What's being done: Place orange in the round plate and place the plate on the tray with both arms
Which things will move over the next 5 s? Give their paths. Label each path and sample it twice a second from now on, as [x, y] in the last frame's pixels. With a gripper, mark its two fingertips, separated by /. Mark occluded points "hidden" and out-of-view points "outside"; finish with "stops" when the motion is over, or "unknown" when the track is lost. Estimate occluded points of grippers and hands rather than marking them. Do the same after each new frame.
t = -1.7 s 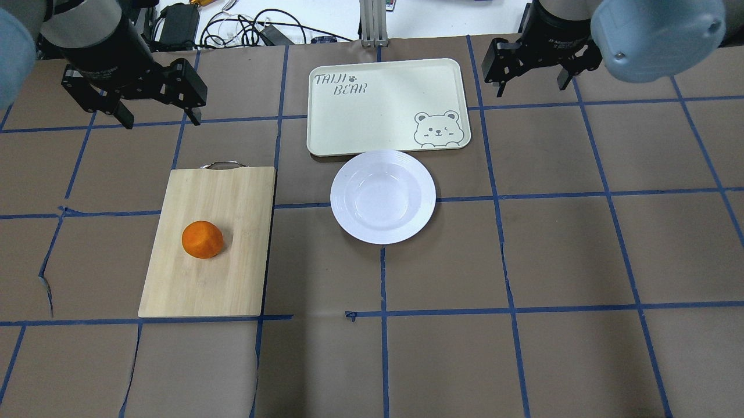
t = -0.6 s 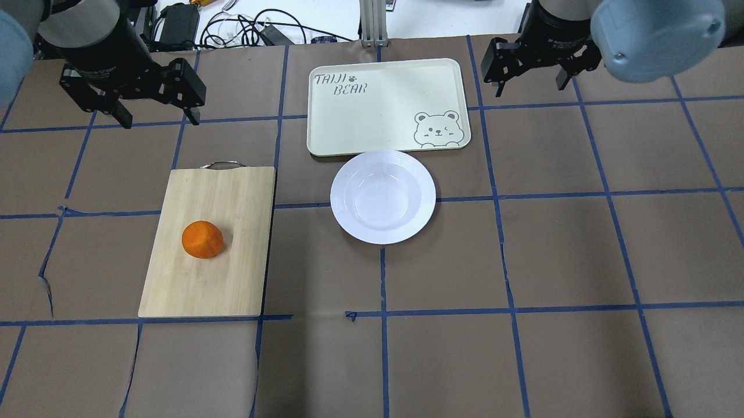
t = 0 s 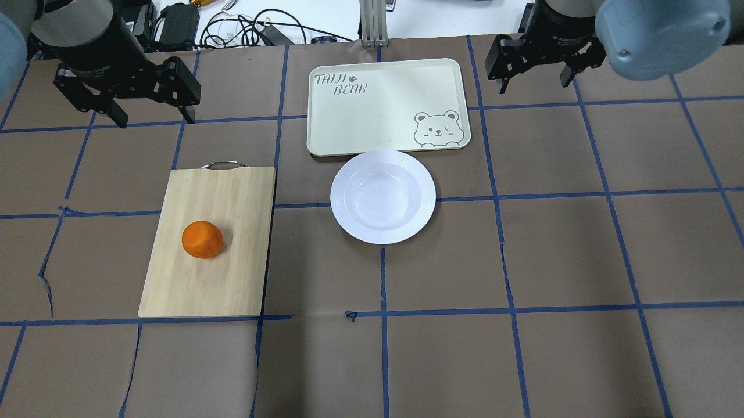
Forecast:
orange: [202, 239] [202, 239] [202, 239] [202, 239] [202, 239] [202, 239] [202, 239] [197, 214] [225, 159] [288, 155] [362, 173]
robot's left gripper: [128, 122]/[190, 118] [128, 116]/[190, 111] [131, 121]/[192, 117] [125, 163]/[178, 151] [157, 213]/[201, 199] [175, 236]/[216, 222] [183, 243]/[222, 230] [185, 226]/[216, 215] [206, 157]/[236, 143] [290, 145]/[318, 127] [346, 179]/[373, 161]
robot's right gripper: [505, 87]/[562, 82] [510, 86]/[567, 82] [517, 86]/[574, 82] stops

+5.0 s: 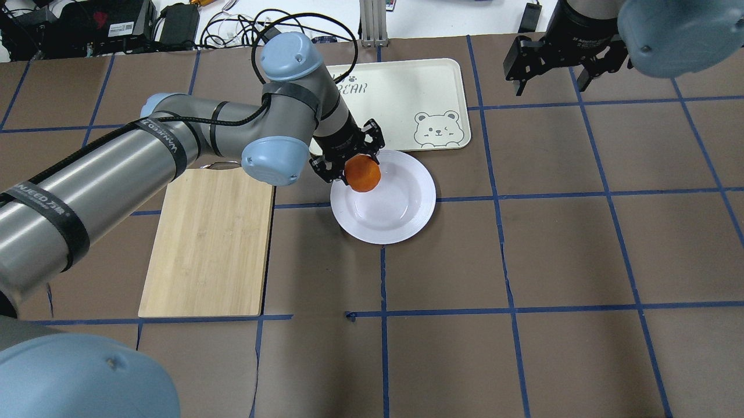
orange: [362, 173] [377, 191] [377, 195] [375, 196] [375, 196] [375, 196] [375, 196] [375, 196] [375, 196] [375, 194] [374, 186]
robot's left gripper: [346, 179]/[373, 161] [360, 195]/[390, 175] [336, 164]/[375, 143] [265, 116]/[309, 98] [192, 117]/[241, 97] [160, 141]/[215, 129] [147, 152]/[204, 145] stops
robot's right gripper: [519, 91]/[577, 87] [514, 91]/[571, 89] [501, 112]/[553, 113] [467, 140]/[512, 148] [425, 164]/[463, 177] [408, 180]/[444, 193] [405, 185]/[441, 199] [399, 194]/[431, 206] [404, 201]/[419, 206] [408, 198]/[416, 201] [410, 191]/[415, 193]

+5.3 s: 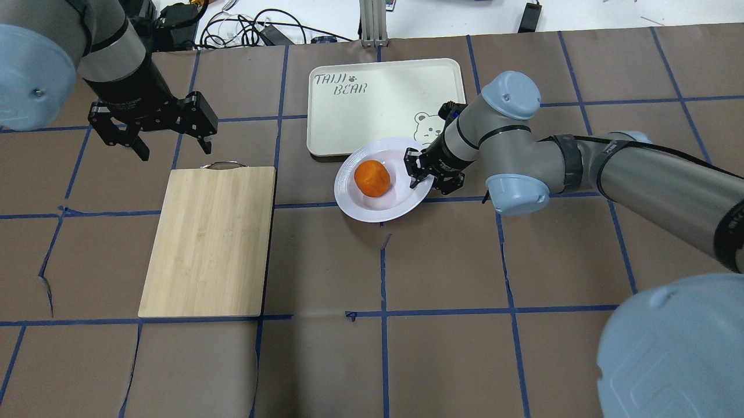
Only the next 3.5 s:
orange: [372, 178] [368, 142] [366, 112] [366, 91] [365, 92] [378, 95] stops
white round plate: [384, 180] [382, 145] [380, 115] [380, 93] [386, 96] stops
robot's left gripper: [149, 156]/[206, 150] [150, 157]/[207, 150] [150, 156]/[207, 150] [150, 156]/[207, 150] [150, 156]/[207, 150] [150, 155]/[207, 149] [159, 143]/[214, 134] [157, 141]/[213, 132]
robot's right gripper: [413, 184]/[416, 186] [413, 158]/[415, 159] [409, 107]/[411, 109] [406, 100]/[408, 102] [420, 85]/[434, 93] [454, 42]/[495, 52] [474, 50]/[529, 53] [483, 105]/[539, 106]

